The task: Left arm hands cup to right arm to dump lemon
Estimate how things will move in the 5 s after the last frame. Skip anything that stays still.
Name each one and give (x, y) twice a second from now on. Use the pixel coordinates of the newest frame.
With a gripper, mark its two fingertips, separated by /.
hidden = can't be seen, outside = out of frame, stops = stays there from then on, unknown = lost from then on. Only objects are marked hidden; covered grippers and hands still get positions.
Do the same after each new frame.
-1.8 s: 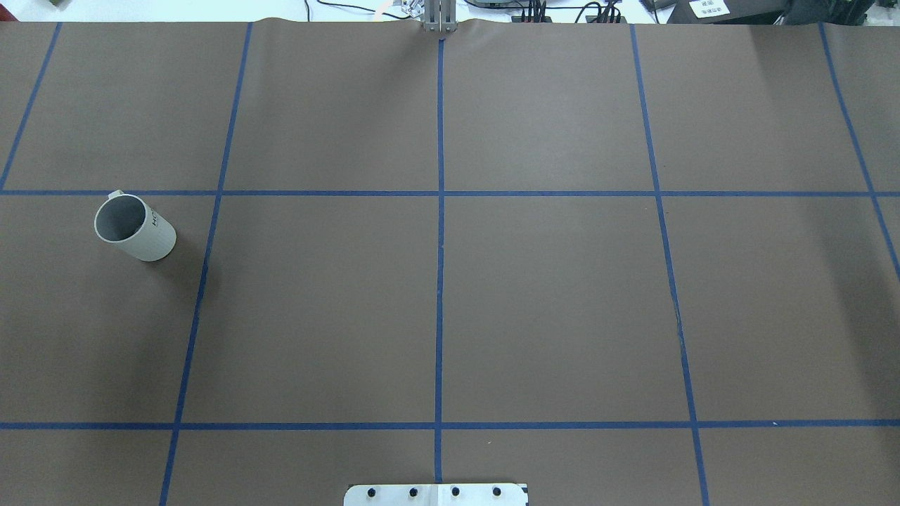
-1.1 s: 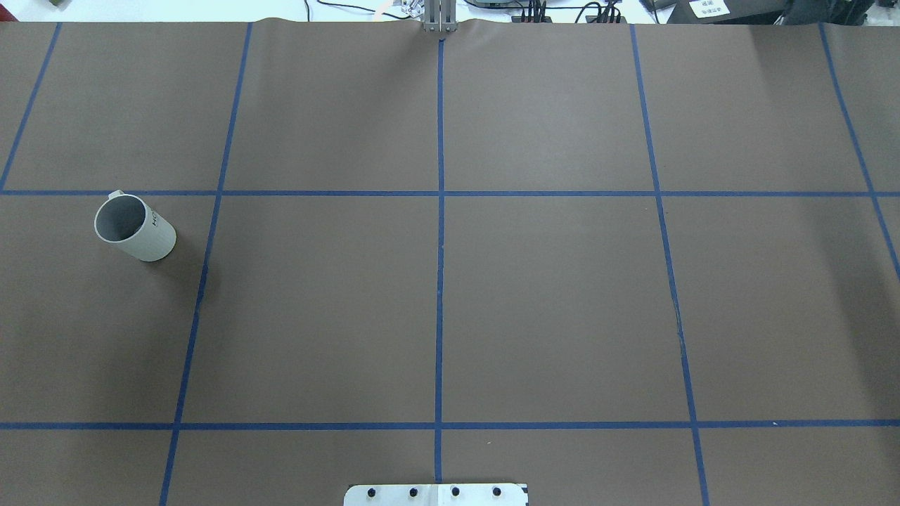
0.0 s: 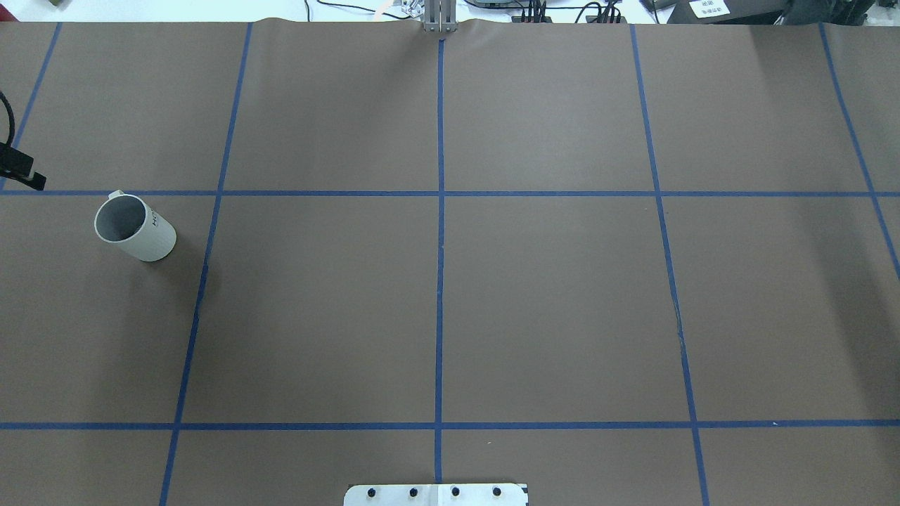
white mug: (136, 228) (136, 228) (136, 228) (136, 228) (121, 215) (128, 183) (162, 146) (204, 118) (265, 119) (339, 100) (382, 103)
robot's left gripper: outside/(44, 187) (50, 210)/(103, 205) (77, 225)/(129, 222) (97, 239)/(131, 238) (91, 216)/(93, 216) (94, 186)/(96, 186) (126, 143)/(128, 143) (170, 122)/(172, 121) (230, 126)/(233, 125) (306, 108)/(308, 107) (357, 112)/(359, 111)
robot's right gripper: outside outside outside outside outside outside outside (814, 100)/(851, 68) (715, 86)/(749, 59) (592, 115)/(631, 86) (518, 169)/(565, 134)

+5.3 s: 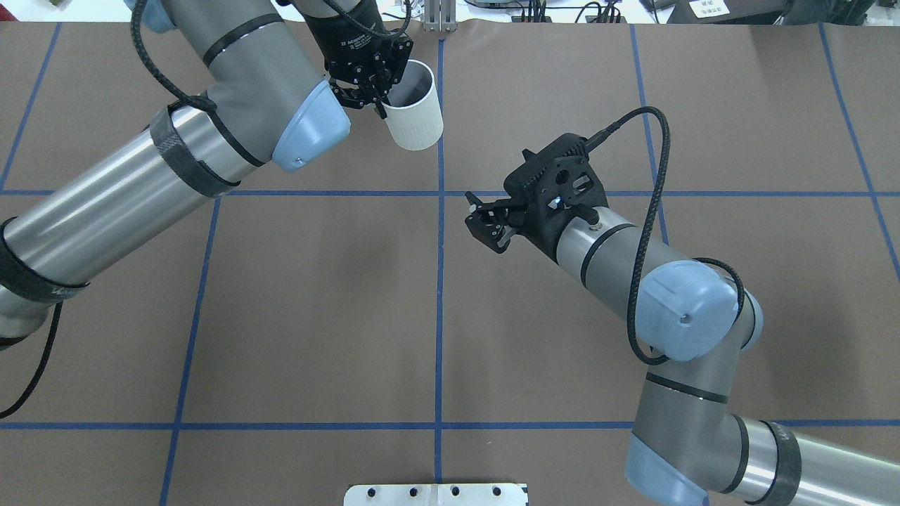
white mug: (412, 105) (429, 108) (441, 117) (448, 129) (459, 142) (470, 157) (479, 164) stops
robot's left gripper: (385, 113)/(386, 112) (402, 114)/(404, 112) (412, 124)/(414, 123) (417, 136)/(419, 135) (427, 149)/(429, 148) (440, 165)/(442, 164) (449, 177)/(451, 175) (456, 182)/(458, 181) stops
robot's right gripper: (470, 198)/(521, 159) (448, 216)/(500, 176) (448, 215)/(500, 175) (451, 206)/(504, 167) (453, 201)/(505, 163) (455, 196)/(508, 158) (458, 192)/(511, 154) (459, 193)/(512, 155) (459, 193)/(512, 156) (458, 193)/(511, 155) (456, 191)/(504, 157)

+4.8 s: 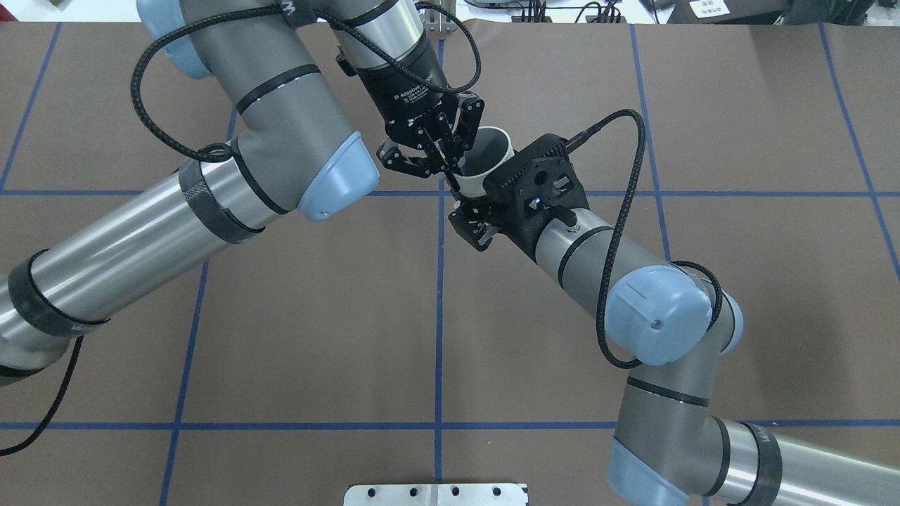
white mug: (485, 169) (483, 167) (555, 130) (638, 88) (716, 49) hidden hidden hidden hidden hidden hidden
robot's left gripper: (458, 187)/(460, 185) (446, 192)/(473, 175) (421, 184)/(482, 144) (377, 143)/(436, 100) (363, 136)/(420, 94) (359, 132)/(416, 89) (353, 122)/(410, 78) (341, 109)/(397, 63) (337, 103)/(393, 57) (333, 96)/(390, 49) (331, 89)/(387, 42)
robot's right gripper: (456, 193)/(507, 156) (456, 189)/(504, 156) (464, 181)/(511, 147) (542, 117)/(592, 86) (693, 71)/(752, 45) (834, 84)/(899, 62) outside outside outside outside outside

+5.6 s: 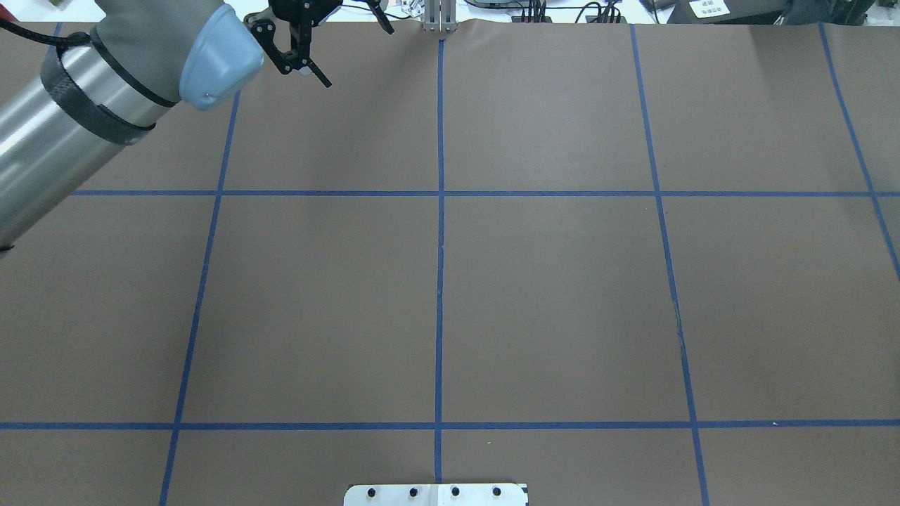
robot's left gripper: (330, 82)/(387, 34) (328, 75)/(386, 28) (326, 67)/(386, 20) (328, 64)/(387, 17) (326, 62)/(386, 16) (326, 62)/(386, 16) (325, 62)/(385, 16) (326, 62)/(386, 16) (327, 63)/(387, 17) (329, 67)/(388, 22) (328, 71)/(388, 26)

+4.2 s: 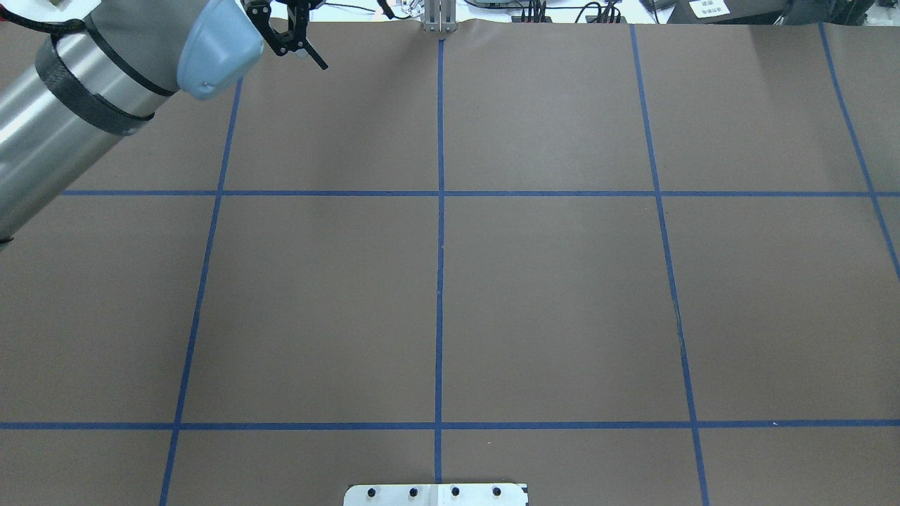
white mug: hidden hidden hidden hidden hidden hidden (872, 3) hidden hidden (570, 79) (533, 99)
robot's left gripper: (328, 64)/(387, 19) (329, 69)/(389, 24) (327, 71)/(387, 26) (327, 71)/(386, 27) (327, 72)/(386, 27) (323, 69)/(382, 24) (303, 51)/(363, 9) (293, 46)/(354, 7) stops
robot's right gripper: outside outside outside outside outside outside outside outside (642, 5)/outside (569, 84)/(619, 49) (509, 129)/(559, 90)

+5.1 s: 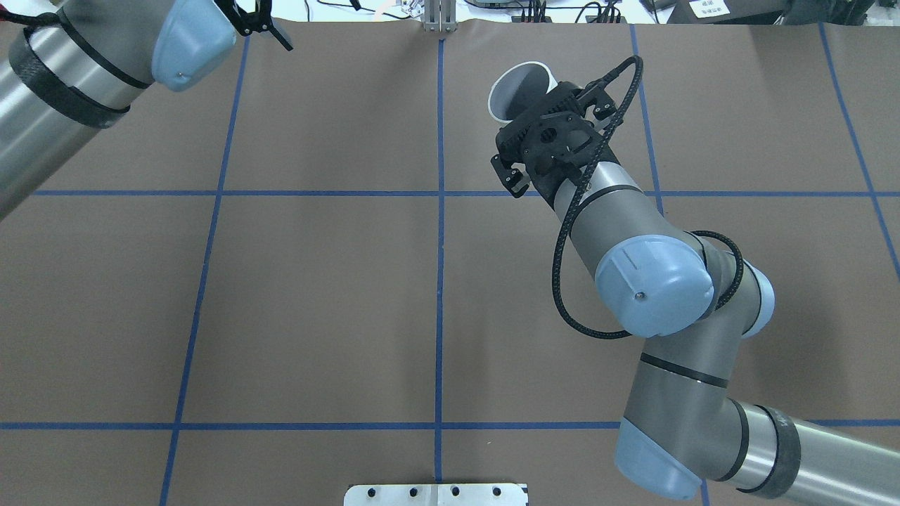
white mug: (527, 103) (516, 106) (511, 109) stops
robot's left gripper: (294, 45)/(355, 8) (316, 60)/(379, 22) (359, 94)/(423, 56) (393, 116)/(459, 81) (424, 116)/(485, 85) (443, 119)/(490, 96) (457, 122)/(491, 106) (463, 125)/(488, 114) (464, 125)/(485, 115) (466, 126)/(481, 119) (472, 123)/(475, 122)
robot's right gripper: (507, 131)/(557, 91) (495, 137)/(546, 96) (486, 137)/(539, 97) (483, 140)/(535, 102) stops

